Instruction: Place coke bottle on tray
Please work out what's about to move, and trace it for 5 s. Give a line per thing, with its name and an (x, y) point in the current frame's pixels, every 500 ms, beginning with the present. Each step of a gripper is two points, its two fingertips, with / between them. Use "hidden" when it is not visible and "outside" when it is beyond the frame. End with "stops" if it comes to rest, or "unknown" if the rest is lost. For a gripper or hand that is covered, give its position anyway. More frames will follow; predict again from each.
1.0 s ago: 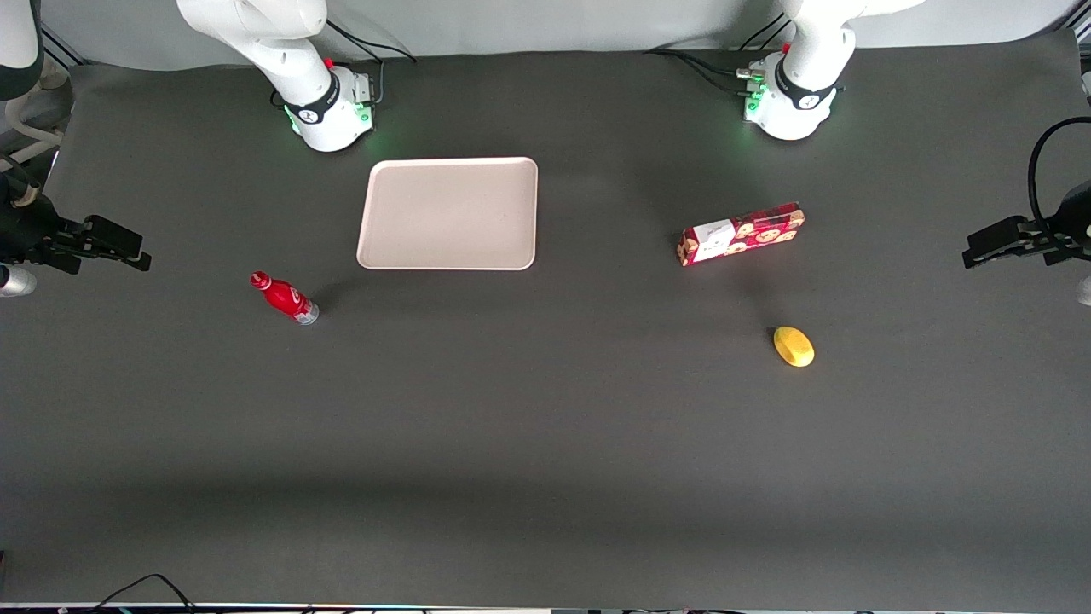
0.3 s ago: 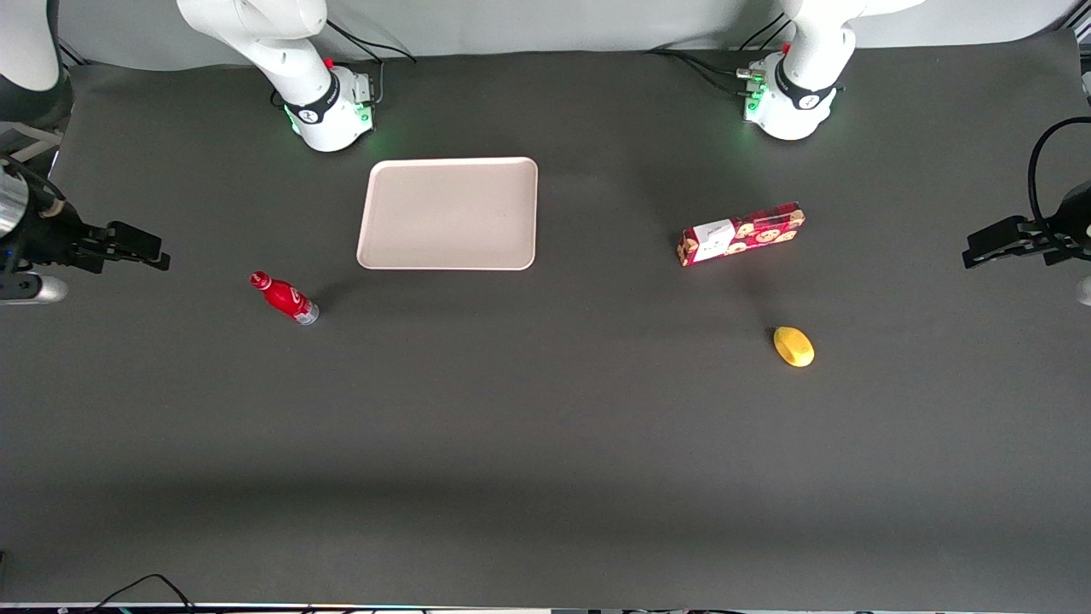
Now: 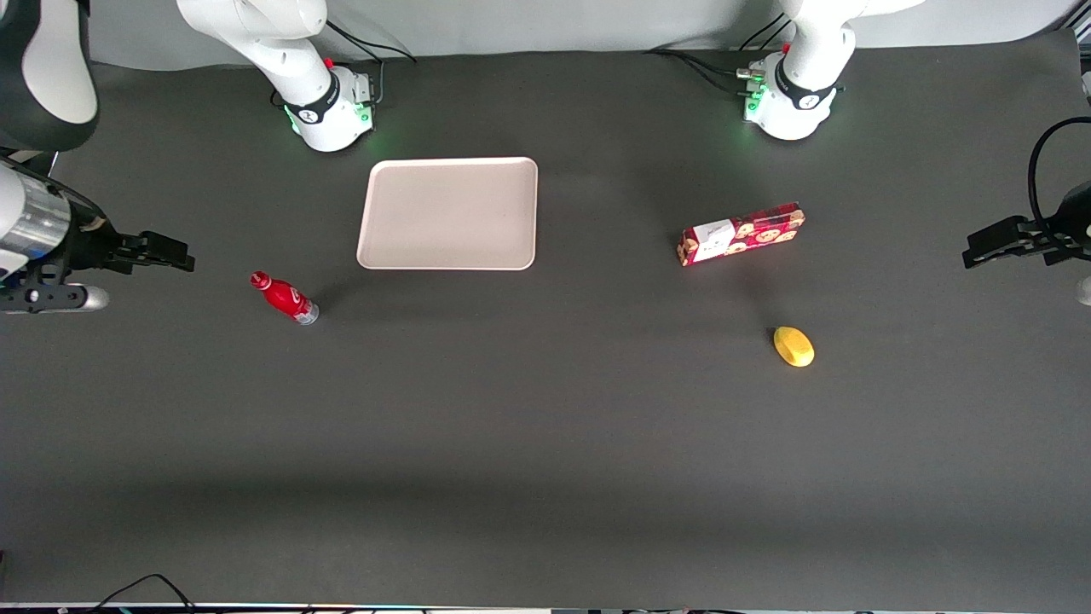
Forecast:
red coke bottle: (285, 298) (285, 298) (285, 298) (285, 298) (285, 299) (285, 299) (285, 300) (273, 293) (221, 252) (249, 200) (355, 192)
gripper: (136, 269)/(192, 266) (185, 267)/(236, 264) (216, 282)/(265, 278) (231, 282)/(278, 277) (236, 285)/(283, 280) (241, 288)/(284, 284) (260, 290)/(277, 288) (252, 284)/(269, 283) (181, 237)/(202, 235) (209, 177)/(232, 177) (338, 171)/(358, 172)

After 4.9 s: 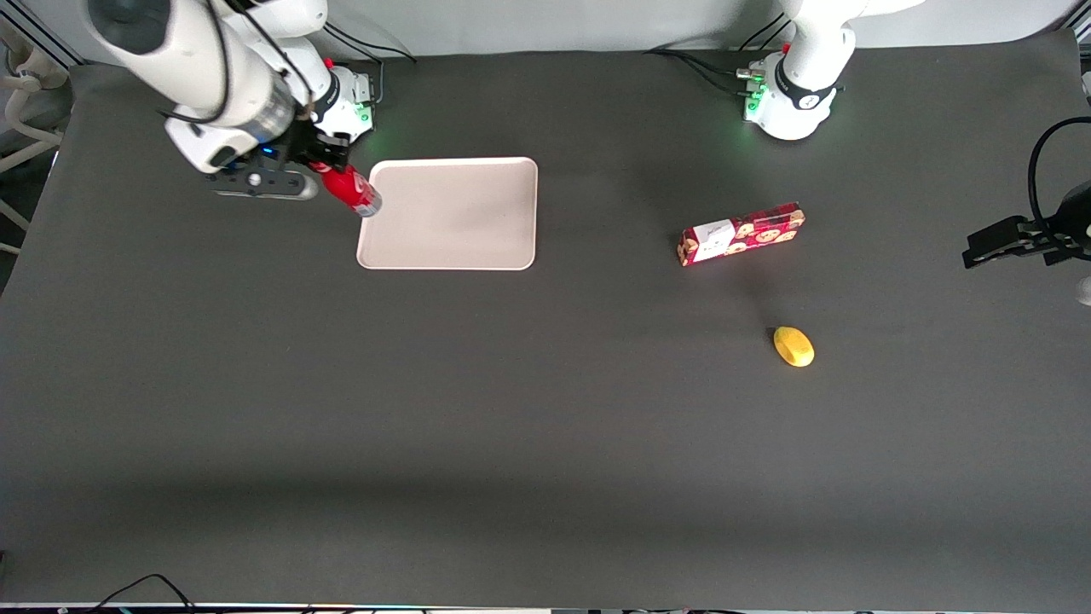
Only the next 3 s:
red coke bottle: (348, 186) (376, 210) stops
gripper: (322, 165)/(343, 167) (358, 193)/(376, 194) (360, 202)/(376, 204) (359, 199)/(383, 201) (341, 205)/(388, 208) (238, 238)/(293, 243) (123, 274)/(186, 274)

